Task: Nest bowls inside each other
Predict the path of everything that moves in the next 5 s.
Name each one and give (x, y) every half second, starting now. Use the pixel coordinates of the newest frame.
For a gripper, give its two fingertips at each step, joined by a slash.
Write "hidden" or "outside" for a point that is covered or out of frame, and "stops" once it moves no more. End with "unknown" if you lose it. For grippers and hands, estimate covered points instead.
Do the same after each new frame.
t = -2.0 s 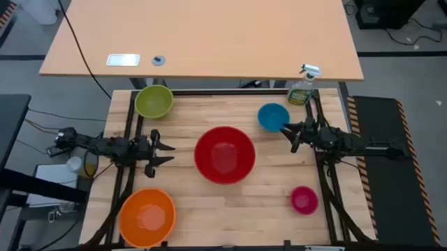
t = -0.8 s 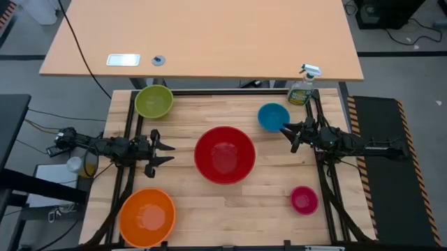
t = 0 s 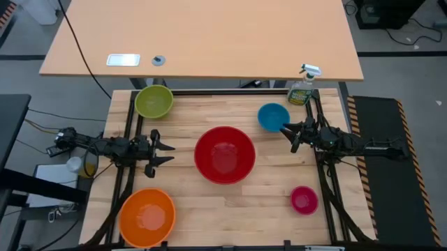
orange bowl: (147, 218) (147, 218) (147, 218) (147, 218) (147, 218) (147, 218) (147, 217) (149, 217) (162, 213) (178, 207) (181, 206)
robot's left gripper: (175, 150)/(174, 158) (175, 150)/(174, 158) (175, 150)/(174, 157) (169, 165)/(166, 172) (168, 181)/(162, 189) (146, 208)/(137, 213) (146, 207)/(138, 213) (156, 196)/(151, 203) stops
robot's right gripper: (280, 128)/(283, 124) (280, 128)/(283, 124) (285, 116)/(289, 113) (272, 120)/(274, 116) (223, 147)/(225, 140) (192, 190)/(193, 183) (176, 210)/(176, 203) (165, 217)/(164, 210) (182, 210)/(182, 204) (199, 201)/(200, 195) (211, 202)/(214, 196)

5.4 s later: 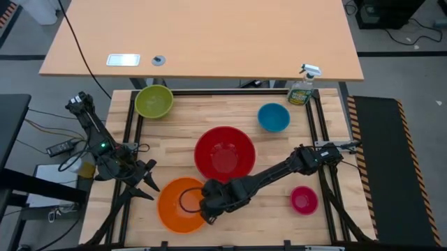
red bowl: (224, 155) (224, 154) (223, 153) (223, 152) (223, 150) (223, 150) (224, 150) (224, 149) (228, 148) (231, 147) (231, 147)
orange bowl: (184, 205) (192, 215) (200, 225) (198, 213) (196, 200) (209, 172) (224, 148) (224, 147) (228, 146) stops
robot's left gripper: (159, 192)/(154, 199) (161, 188)/(157, 195) (161, 188)/(157, 195) (160, 188)/(155, 195) (159, 185)/(154, 193) (162, 178)/(158, 186) (164, 166)/(163, 175) (164, 169)/(162, 177) (164, 169)/(162, 178) (164, 168)/(162, 176) (169, 158)/(169, 165)
robot's right gripper: (210, 206)/(218, 197) (210, 204)/(217, 199) (219, 206)/(219, 205) (203, 205)/(203, 205) (204, 192)/(204, 192) (234, 143)/(234, 143) (242, 132)/(242, 132) (241, 138)/(244, 136) (245, 139)/(253, 133) (249, 138)/(255, 132) (266, 130)/(273, 126)

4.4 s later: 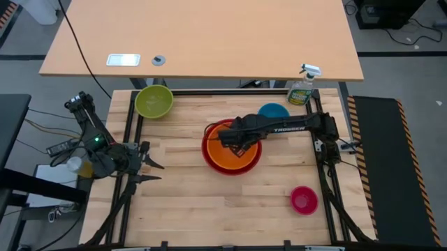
green bowl: (154, 102) (154, 102) (154, 102) (154, 102) (154, 102) (153, 101) (151, 99) (155, 100) (177, 111) (199, 121) (219, 138)
robot's left gripper: (164, 170)/(161, 178) (168, 160)/(167, 168) (175, 137)/(178, 144) (165, 111)/(169, 117) (166, 104)/(170, 110) (161, 106)/(165, 111) (160, 107)/(162, 110) (163, 113)/(163, 113) (173, 118)/(173, 118) (193, 136)/(193, 137) (208, 157)/(208, 157)
robot's right gripper: (247, 140)/(254, 133) (264, 130)/(270, 125) (262, 135)/(268, 130) (251, 135)/(256, 130) (244, 135)/(249, 129) (243, 135)/(248, 129) (242, 136)/(247, 130) (242, 136)/(247, 130) (243, 136)/(248, 131) (250, 136)/(256, 132) (263, 136)/(268, 131)

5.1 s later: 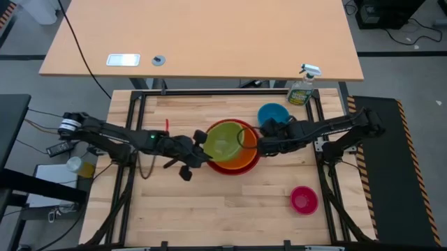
green bowl: (223, 142) (232, 146) (231, 147) stops
blue bowl: (273, 117) (273, 117) (273, 117) (273, 117) (273, 117) (274, 116) (279, 116) (257, 126) (233, 142) (227, 152) (228, 152)
robot's left gripper: (211, 158)/(211, 158) (219, 161)/(219, 161) (221, 154)/(218, 162) (205, 154)/(202, 165) (191, 150)/(190, 159) stops
robot's right gripper: (268, 135)/(273, 130) (265, 135)/(271, 130) (264, 136)/(269, 132) (275, 136)/(279, 131) (271, 137)/(276, 126) (275, 131)/(278, 124) (276, 132)/(276, 131) (258, 138)/(258, 137) (235, 161)/(235, 160) (229, 165)/(229, 160) (234, 169)/(235, 160)

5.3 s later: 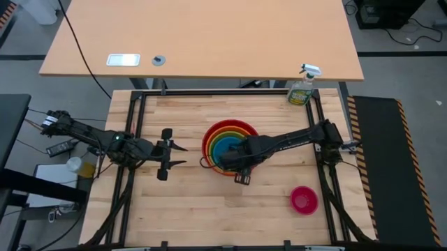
small pink bowl: (304, 200) (304, 200) (304, 200) (304, 200) (304, 198) (292, 177) (255, 146) (233, 144) (231, 151) stops
robot's left gripper: (187, 151)/(186, 160) (187, 151)/(186, 160) (187, 151)/(186, 160) (186, 151)/(186, 160) (186, 151)/(186, 160) (186, 151)/(186, 160) (186, 151)/(186, 160) (186, 151)/(186, 160) (186, 149)/(186, 158) (186, 149)/(186, 158) (185, 160)/(183, 170)
robot's right gripper: (242, 167)/(244, 158) (268, 187)/(273, 180) (284, 202)/(293, 195) (291, 216)/(301, 209) (298, 208)/(300, 207) (285, 187)/(285, 187) (250, 158)/(251, 157) (230, 154)/(230, 153) (233, 162)/(234, 160) (229, 156)/(231, 150) (231, 148)/(233, 142)

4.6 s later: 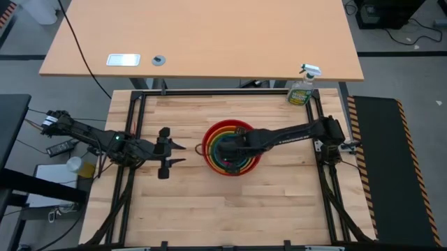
robot's left gripper: (186, 149)/(186, 158) (184, 161)/(182, 170) (183, 165)/(181, 174) (177, 157)/(175, 165) (174, 155)/(172, 164) (172, 162)/(170, 171) (171, 162)/(169, 171) (174, 139)/(176, 148) stops
robot's right gripper: (230, 155)/(231, 149) (234, 146)/(236, 140) (258, 128)/(260, 124) (268, 123)/(270, 119) (275, 123)/(277, 119) (275, 130)/(276, 127) (274, 135)/(274, 131) stops

